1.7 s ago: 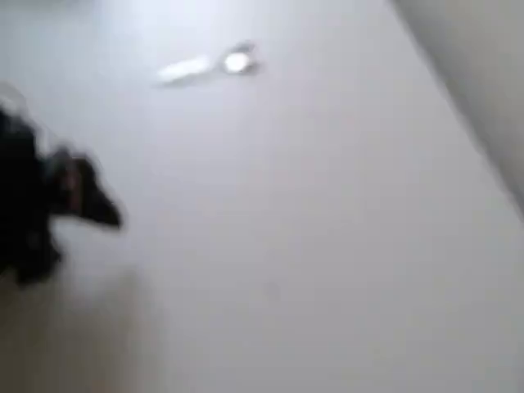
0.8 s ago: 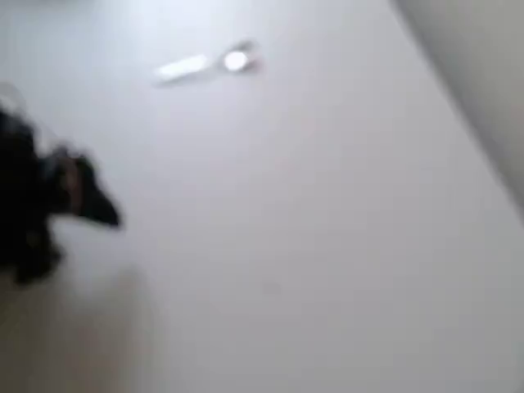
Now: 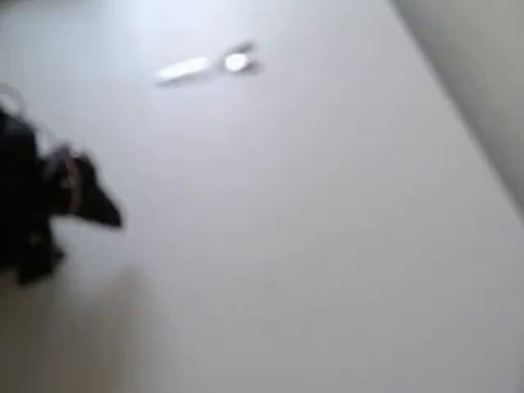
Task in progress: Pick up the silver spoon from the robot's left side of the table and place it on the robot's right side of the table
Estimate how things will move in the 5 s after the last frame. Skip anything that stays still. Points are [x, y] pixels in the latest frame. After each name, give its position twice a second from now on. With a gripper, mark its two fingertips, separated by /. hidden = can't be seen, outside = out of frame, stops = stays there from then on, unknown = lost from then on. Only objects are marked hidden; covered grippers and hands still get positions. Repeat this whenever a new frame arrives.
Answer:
silver spoon: [208, 66] [208, 66] [208, 66] [209, 72] [208, 82] [201, 91] [211, 174] [232, 299] [243, 298] [251, 295] [251, 295]
black robot gripper: [120, 227]/[120, 220] [127, 152]/[119, 143] [144, 90]/[130, 76] [186, 90]/[180, 69] [210, 95]/[205, 78] [195, 96]/[194, 88] [202, 180]/[202, 170] [225, 305]/[224, 295] [217, 299]/[216, 282] [189, 258]/[190, 238] [91, 48]/[89, 35]

